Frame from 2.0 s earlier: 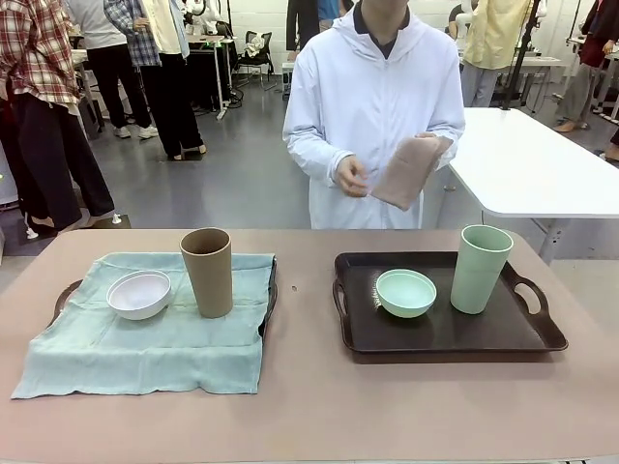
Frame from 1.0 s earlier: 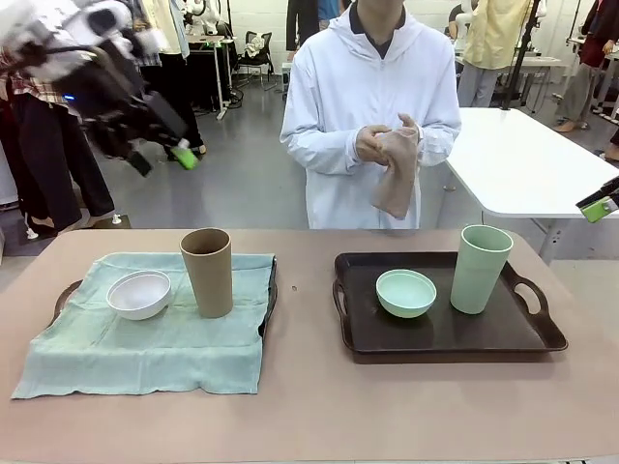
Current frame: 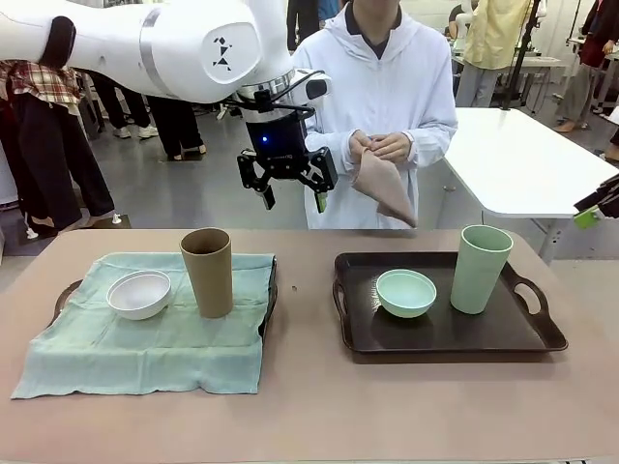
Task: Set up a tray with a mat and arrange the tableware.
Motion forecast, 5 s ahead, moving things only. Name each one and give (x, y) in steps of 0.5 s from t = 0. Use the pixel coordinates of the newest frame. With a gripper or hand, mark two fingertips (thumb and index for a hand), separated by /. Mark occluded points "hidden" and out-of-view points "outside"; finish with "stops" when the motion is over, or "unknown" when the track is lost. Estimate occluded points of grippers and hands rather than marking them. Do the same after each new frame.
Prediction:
tall mint green cup: (480, 269) (480, 269) (480, 269) (480, 269) (480, 269) (472, 270) (465, 271) (465, 271) (465, 271) (460, 275) (457, 275)
beige cloth mat: (384, 186) (386, 184) (390, 178) (386, 183) (383, 186) (383, 184) (397, 184) (400, 180) (404, 176) (392, 181) (388, 179)
hand on the left: (372, 144)/(372, 154) (378, 145)/(374, 156) (374, 148)/(376, 159) (371, 154)/(373, 162) (373, 160)/(375, 168) (376, 147)/(377, 161) (371, 164)/(375, 173) (353, 147)/(357, 157) (335, 130)/(339, 140) (363, 137)/(368, 146) (372, 119)/(377, 129)
hand on the right: (371, 137)/(371, 148) (387, 139)/(383, 151) (409, 138)/(406, 148) (409, 147)/(405, 157) (393, 153)/(396, 162) (399, 153)/(398, 162) (436, 154)/(438, 160) (443, 148)/(445, 155) (450, 142)/(452, 150) (401, 143)/(409, 151) (397, 134)/(401, 144)
robot's left gripper: (320, 210)/(273, 207) (316, 204)/(269, 202) (338, 204)/(292, 203) (360, 232)/(315, 231) (381, 250)/(336, 250) (387, 266)/(343, 265) (389, 266)/(345, 265) (390, 268)/(346, 268) (404, 280)/(360, 282) (396, 284)/(354, 284) (394, 288)/(352, 288)
robot's right gripper: (579, 211)/(577, 223) (569, 205)/(573, 221) (530, 204)/(539, 228) (522, 218)/(533, 242) (525, 246)/(545, 271) (496, 270)/(518, 296) (487, 275)/(507, 302) (486, 273)/(505, 299) (476, 270)/(491, 295) (459, 275)/(476, 299) (446, 271)/(460, 295)

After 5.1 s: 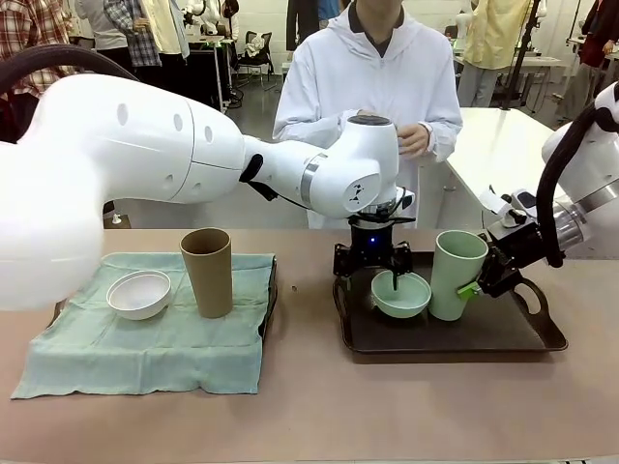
mint green bowl: (401, 294) (397, 294) (397, 291) (400, 277) (404, 235) (414, 200) (418, 192) stops
tall mint green cup: (457, 275) (453, 275) (461, 270) (482, 253) (520, 219) (548, 181) (562, 158) stops
beige cloth mat: (387, 179) (387, 180) (383, 184) (371, 188) (375, 188) (383, 175) (387, 164) (420, 224) (449, 281) (456, 309) (452, 314)
hand on the left: (374, 115)/(378, 126) (367, 126)/(373, 136) (359, 137)/(364, 147) (341, 148)/(345, 156) (325, 149)/(325, 156) (310, 120)/(311, 128) (310, 95)/(314, 103) (336, 196)/(340, 207) (356, 286)/(359, 300) (355, 294)/(353, 309) (340, 254)/(333, 267)
hand on the right: (397, 132)/(399, 143) (397, 136)/(399, 145) (398, 142)/(400, 149) (398, 142)/(400, 152) (425, 131)/(424, 140) (462, 110)/(458, 118) (479, 96)/(474, 103) (523, 191)/(519, 200) (576, 281)/(574, 297) (563, 293)/(566, 309) (506, 256)/(517, 263)
robot's left gripper: (394, 288)/(352, 288) (380, 290)/(369, 290) (380, 288)/(368, 288) (374, 286)/(372, 286) (374, 240)/(372, 240) (386, 197)/(383, 197) stops
robot's right gripper: (443, 273)/(458, 297) (438, 287)/(442, 293) (448, 278)/(455, 290) (463, 259)/(476, 280) (498, 224)/(520, 245) (536, 165)/(562, 188) stops

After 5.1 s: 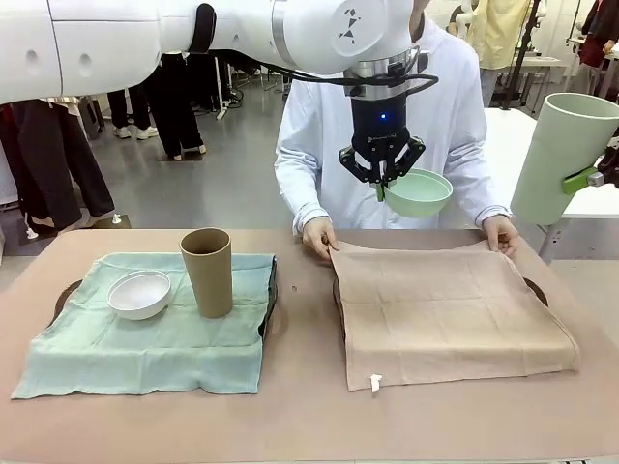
mint green bowl: (418, 192) (418, 193) (418, 194) (411, 230) (406, 262) (403, 270) (402, 274) (403, 275) (403, 281) stops
tall mint green cup: (562, 158) (561, 158) (561, 158) (536, 206) (509, 249) (494, 254) (489, 257) (489, 261) (482, 269) stops
hand on the left: (337, 246)/(329, 259) (319, 239)/(313, 249) (302, 232)/(297, 239) outside outside outside outside (289, 229)/(283, 238) stops
hand on the right: (494, 248)/(507, 254) (461, 237)/(470, 246) (427, 226)/(433, 237) (440, 229)/(445, 238) outside outside (402, 225)/(406, 235) stops
robot's left gripper: (385, 199)/(382, 199) (385, 199)/(382, 199) (384, 200)/(382, 201) (381, 235)/(379, 235) (378, 265)/(375, 265) (375, 277)/(373, 278) (375, 279)/(373, 279) (375, 282)/(373, 282) (378, 284)/(376, 284) (381, 288)/(368, 289) (386, 275)/(355, 277)
robot's right gripper: (536, 165)/(562, 187) (536, 165)/(562, 187) (535, 166)/(561, 189) (509, 214)/(536, 237) (486, 251)/(512, 275) (474, 261)/(496, 286) (470, 259)/(491, 283) (470, 260)/(491, 286) (464, 272)/(484, 297) (463, 270)/(485, 299) (496, 249)/(512, 276)

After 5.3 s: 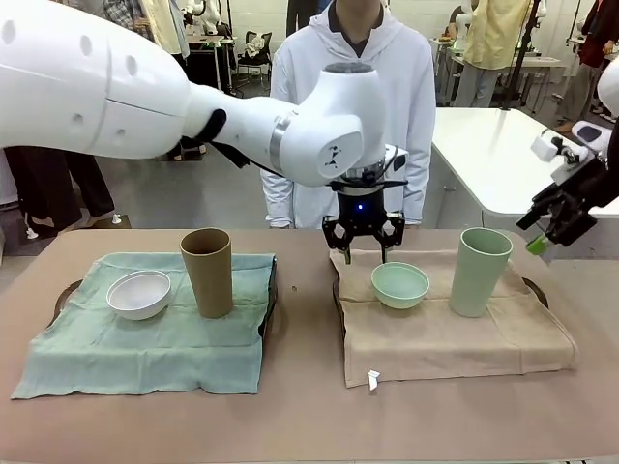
robot's left gripper: (384, 262)/(351, 263) (363, 231)/(328, 230) (345, 190)/(307, 189) (347, 193)/(308, 191) (347, 193)/(309, 192) (347, 193)/(309, 192) (347, 192)/(309, 191) (282, 170)/(245, 175) (195, 165)/(164, 182) (111, 158)/(89, 189) (68, 163)/(52, 198)
robot's right gripper: (519, 231)/(529, 254) (551, 198)/(536, 216) (587, 168)/(553, 184) (588, 161)/(552, 175) (587, 162)/(551, 176) (587, 162)/(551, 176) (587, 162)/(551, 177) (603, 191)/(566, 199) outside/(610, 187) outside outside

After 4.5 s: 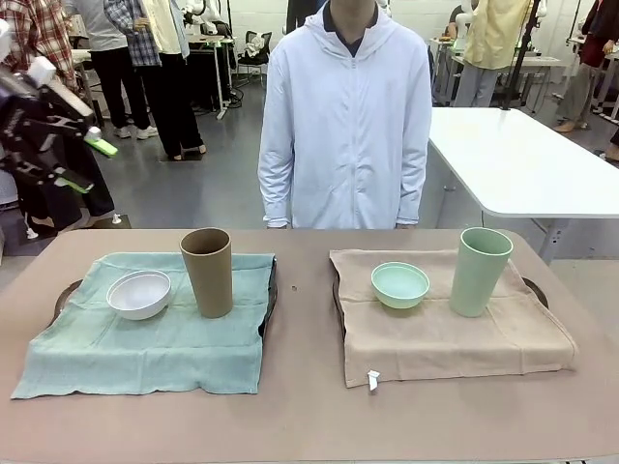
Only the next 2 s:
robot's left gripper: (111, 158)/(89, 189) (68, 163)/(52, 198) (69, 167)/(53, 203) (10, 174)/outside outside

